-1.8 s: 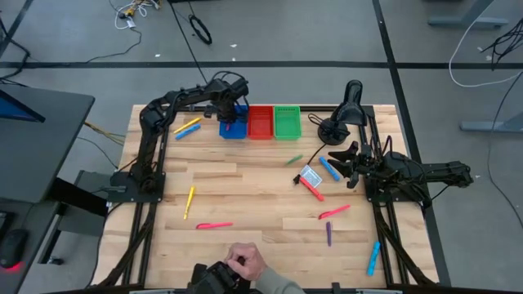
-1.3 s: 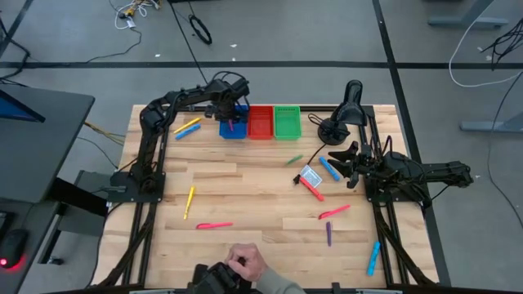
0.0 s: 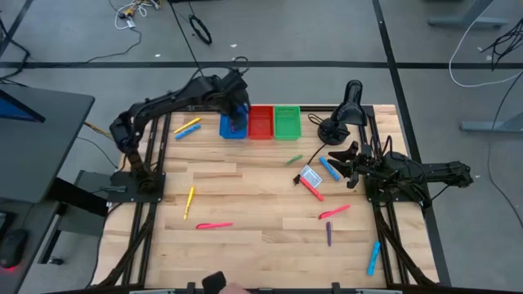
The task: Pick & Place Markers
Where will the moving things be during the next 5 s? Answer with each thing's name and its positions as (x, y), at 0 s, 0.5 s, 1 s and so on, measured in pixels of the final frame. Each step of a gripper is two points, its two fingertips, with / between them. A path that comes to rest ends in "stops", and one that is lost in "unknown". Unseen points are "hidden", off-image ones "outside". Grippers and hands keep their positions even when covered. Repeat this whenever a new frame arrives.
robot's left gripper: (236, 111)/(241, 120) (239, 135)/(238, 146) (258, 145)/(257, 156) (271, 147)/(269, 159) (272, 151)/(269, 165) (272, 153)/(269, 166) (272, 151)/(270, 163) stops
robot's right gripper: (327, 161)/(328, 154) (327, 161)/(328, 154) (327, 161)/(328, 154) (327, 161)/(328, 154) (327, 161)/(328, 154) (327, 161)/(328, 154) (328, 160)/(328, 153) (340, 153)/(339, 145) (349, 145)/(348, 136) (347, 146)/(347, 133) (353, 156)/(349, 138)

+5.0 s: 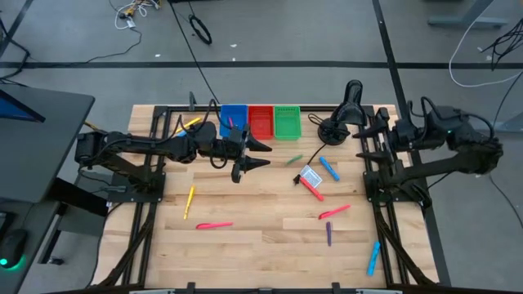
robot's right gripper: (353, 156)/(349, 138) (351, 173)/(343, 156) (357, 182)/(345, 168) (353, 201)/(339, 189) (353, 207)/(337, 199) (347, 221)/(332, 214) (343, 229)/(329, 224) (335, 233)/(322, 230) stops

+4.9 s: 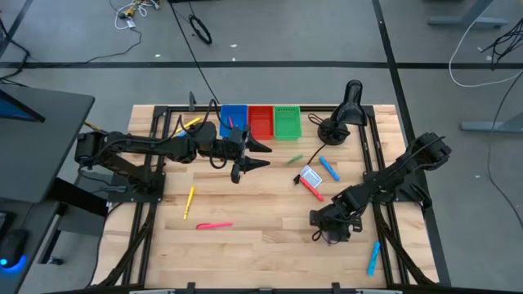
purple marker: (328, 234) (328, 233) (325, 225) (323, 216) (322, 200) (302, 180) (285, 171) (282, 166) (280, 161) stops
robot's left gripper: (272, 151)/(270, 163) (272, 151)/(270, 163) (272, 151)/(270, 163) (272, 150)/(270, 162) (272, 151)/(271, 162) (272, 152)/(271, 160) (271, 160)/(270, 160) (271, 163)/(271, 162) (272, 160)/(273, 160) (275, 166)/(276, 165) (277, 167)/(278, 166)
robot's right gripper: (333, 232)/(325, 231) (328, 231)/(327, 231) (328, 233)/(327, 233) (328, 218)/(327, 217) (327, 198)/(326, 197) (310, 176)/(309, 175) (291, 168)/(290, 167) (287, 158)/(286, 157) (286, 157)/(285, 156) (283, 158)/(282, 157) (278, 159)/(277, 158)

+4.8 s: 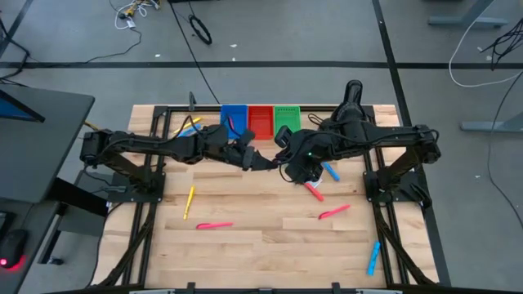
purple marker: (278, 163) (278, 161) (277, 159) (273, 149) (260, 126) (243, 105) (231, 96) hidden hidden hidden hidden
robot's left gripper: (277, 168)/(278, 167) (277, 167)/(277, 167) (276, 167)/(277, 166) (273, 159)/(274, 159) (258, 135)/(258, 135) (244, 110)/(246, 110) (227, 99)/(229, 99) (221, 98)/(223, 98) (222, 90)/(224, 90) (223, 85)/(225, 85) (226, 94)/(228, 94)
robot's right gripper: (279, 158)/(279, 158) (278, 159)/(277, 158) (280, 158)/(277, 153) (288, 157)/(283, 139) (283, 151)/(287, 132) (281, 137)/(290, 120) (287, 105)/(303, 93) (287, 99)/(303, 87) stops

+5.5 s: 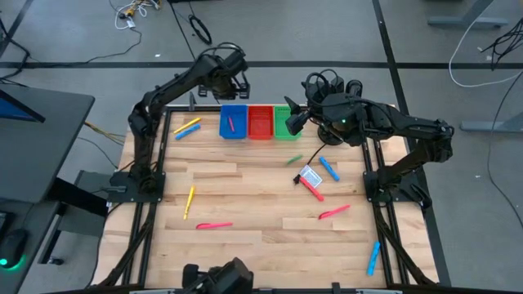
purple marker: hidden hidden hidden (245, 114) (242, 117) (241, 121) (239, 124) (239, 125) (239, 125) hidden hidden
robot's left gripper: (227, 97)/(229, 97) (232, 105)/(233, 106) (235, 110)/(237, 110) (236, 122)/(238, 122) (234, 128)/(236, 129) (232, 129)/(239, 130) (232, 121)/(244, 122) (229, 104)/(242, 106) (243, 111)/(255, 118) (255, 129)/(262, 142) (256, 128)/(258, 146)
robot's right gripper: (285, 96)/(301, 83) (285, 96)/(301, 83) (286, 97)/(301, 83) (286, 97)/(301, 83) (286, 97)/(302, 83) (287, 95)/(302, 81) (287, 94)/(303, 80) (287, 94)/(303, 80) (287, 95)/(302, 81) (289, 110)/(300, 94) (286, 126)/(292, 108)

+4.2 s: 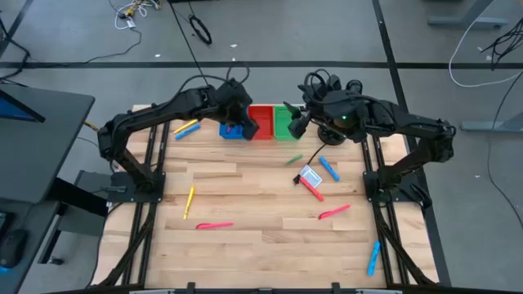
robot's left gripper: (249, 120)/(259, 130) (259, 126)/(265, 142) (252, 128)/(253, 147) (250, 128)/(250, 147) (251, 126)/(251, 145) (251, 131)/(250, 150) stops
robot's right gripper: (284, 102)/(298, 87) (288, 115)/(298, 98) (288, 130)/(293, 112) (288, 135)/(290, 117) (290, 144)/(287, 129) (291, 145)/(286, 131) (301, 156)/(294, 144) (300, 161)/(293, 149) (298, 164)/(291, 153) (296, 162)/(290, 154) (293, 160)/(292, 159)

